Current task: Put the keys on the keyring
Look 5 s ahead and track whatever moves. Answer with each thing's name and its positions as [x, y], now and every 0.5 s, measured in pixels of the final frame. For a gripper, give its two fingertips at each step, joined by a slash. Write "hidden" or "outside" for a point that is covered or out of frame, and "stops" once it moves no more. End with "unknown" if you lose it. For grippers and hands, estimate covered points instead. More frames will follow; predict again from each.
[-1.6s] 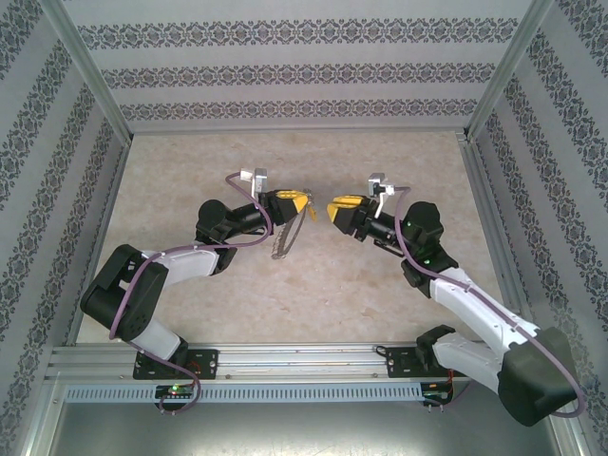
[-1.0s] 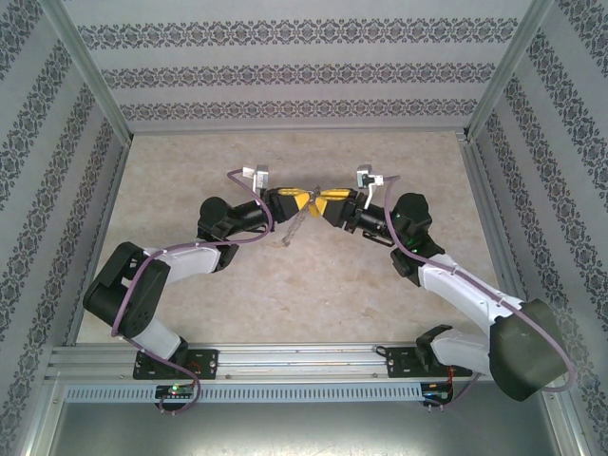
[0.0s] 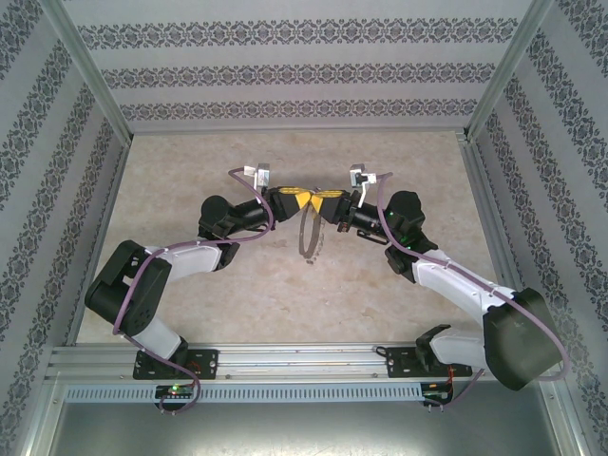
large metal keyring with small rings: [312, 224] [313, 216] [315, 211] [308, 211] [304, 207] [309, 215] [301, 208] [301, 210] [305, 200] stops
key with yellow tag: [317, 205] [318, 202] hidden [314, 198] [313, 197] [312, 199] [310, 200] [309, 199] [311, 190] [312, 184] [312, 184]
robot's left gripper: [308, 194]/[308, 194] [308, 192]/[308, 192] [294, 166]/[296, 169] [294, 155]/[296, 160] [295, 174]/[298, 178] [299, 182]/[301, 187] [304, 186]/[305, 190] [305, 186]/[305, 186] [306, 182]/[306, 182] [305, 170]/[305, 170] [307, 173]/[307, 173]
robot's right gripper: [312, 199]/[313, 197] [312, 196]/[313, 196] [321, 189]/[322, 189] [313, 183]/[314, 183] [312, 188]/[312, 188] [310, 187]/[310, 187] [307, 188]/[308, 188] [307, 188]/[307, 188] [321, 187]/[325, 184] [312, 203]/[323, 199] [308, 193]/[321, 187]

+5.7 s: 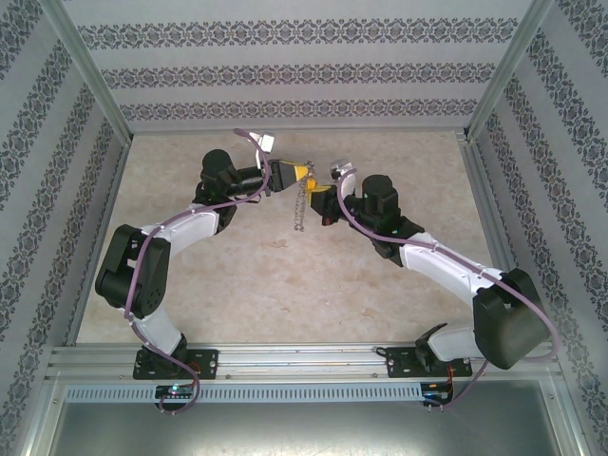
robot's right gripper: [307, 193]/[308, 193] [304, 195]/[304, 195] [303, 193]/[303, 193] [305, 193]/[307, 191] [324, 184]/[331, 180] [319, 160]/[324, 161] [313, 154]/[316, 155] [308, 156]/[311, 157] stops

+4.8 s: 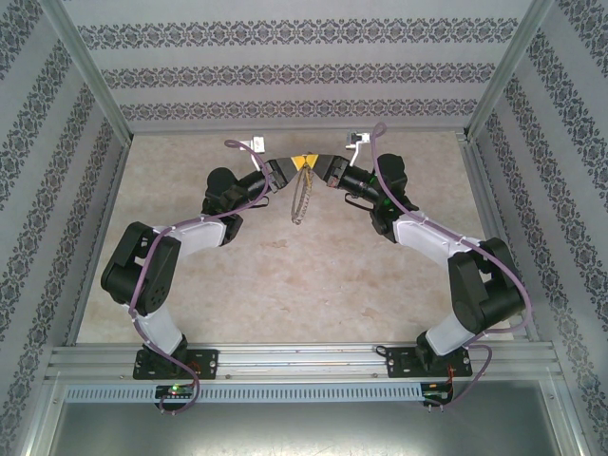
large metal keyring with small rings: [302, 189] [303, 195] [308, 198] [311, 198] stops
key with yellow tag: [309, 176] [310, 181] [315, 184] [320, 182] [318, 184] [318, 187] stops
robot's left gripper: [303, 159]/[303, 159] [304, 163]/[306, 163] [302, 162]/[307, 164] [305, 160]/[308, 164] [310, 167]/[311, 169] [310, 167]/[311, 170] [310, 168]/[312, 171] [312, 172]/[314, 175] stops
robot's right gripper: [307, 159]/[307, 159] [309, 164]/[309, 164] [317, 172]/[318, 172] [319, 168]/[319, 167] [316, 173]/[316, 173] stops

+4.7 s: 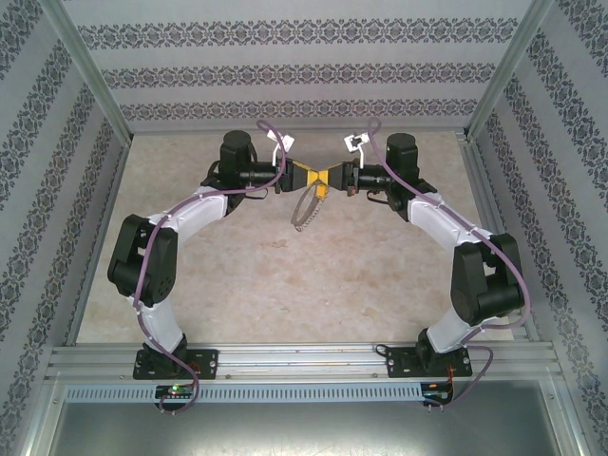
large metal keyring with small rings: [310, 202] [312, 203] [314, 203] [316, 202] [315, 198] [315, 194] [312, 200] [306, 190] [313, 193] stops
key with yellow tag: [321, 190] [321, 189] [320, 189] [320, 187] [322, 182] [324, 177] [321, 180] [312, 184] [319, 181] [316, 177] [316, 176]
robot's left gripper: [316, 174]/[317, 176] [316, 174]/[317, 175] [317, 176]/[317, 176] [313, 170]/[313, 170] [313, 166]/[313, 166] [315, 167]/[315, 168] [316, 167]/[316, 167] [315, 165]/[315, 165] [315, 162]/[315, 162] [311, 160]/[311, 160] [311, 159]/[311, 159]
robot's right gripper: [319, 174]/[320, 174] [320, 174]/[320, 174] [321, 174]/[323, 173] [341, 181]/[350, 179] [323, 194]/[335, 189] [320, 182]/[325, 180] [319, 189]/[319, 189] [306, 194]/[306, 194] [327, 190]/[332, 187] [330, 166]/[336, 164] [322, 152]/[325, 152]

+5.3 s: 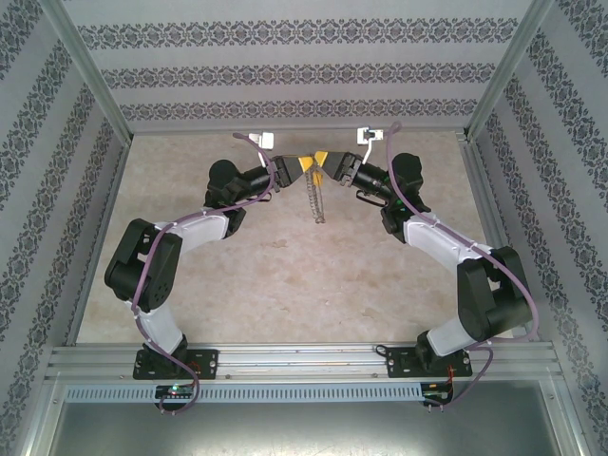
large metal keyring with small rings: [314, 191] [314, 191] [314, 191] [311, 193] [319, 193] [322, 198] [316, 205] [312, 205] [314, 205] [316, 206] [313, 202]
key with yellow tag: [317, 177] [317, 176] [316, 176] [315, 178] [320, 180] [322, 188] [318, 194] stops
robot's left gripper: [311, 160]/[311, 160] [311, 159]/[311, 159] [311, 159]/[311, 159] [311, 159]/[311, 159] [307, 160]/[310, 165] [311, 168]/[314, 173] [313, 177]/[314, 181] [315, 176]/[316, 179] [309, 173]/[311, 177] [313, 175]/[315, 178] [316, 176]/[318, 178]
robot's right gripper: [317, 154]/[320, 154] [317, 154]/[320, 154] [315, 157]/[317, 157] [315, 159]/[316, 158] [325, 162]/[325, 162] [322, 170]/[322, 169] [319, 177]/[319, 176] stops

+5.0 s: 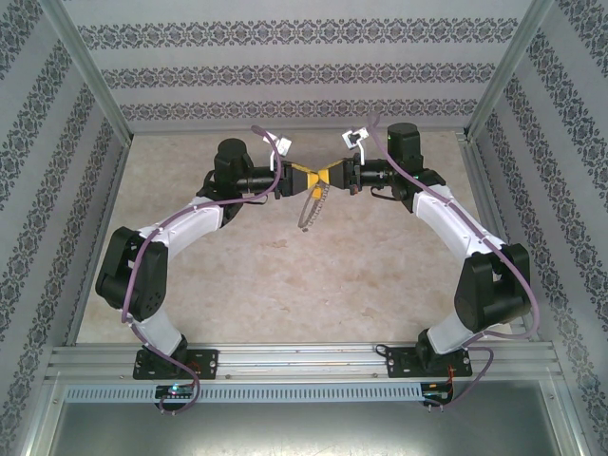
large metal keyring with small rings: [313, 202] [316, 200] [320, 201] [321, 201] [317, 198] [324, 201] [322, 203] [319, 207] [324, 206] [323, 210] [322, 213]
key with yellow tag: [317, 191] [319, 189] [322, 188] [324, 187] [325, 187] [329, 187] [334, 189] [329, 190] [332, 187] [334, 185] [336, 182]
robot's right gripper: [319, 174]/[319, 174] [319, 173]/[319, 173] [340, 170]/[347, 166] [328, 197]/[339, 189] [317, 196]/[327, 187] [322, 193]/[322, 192] [329, 197]/[330, 196] [324, 197]/[325, 197] [328, 195]/[329, 195] [332, 192]/[333, 192] [332, 189]/[333, 188]

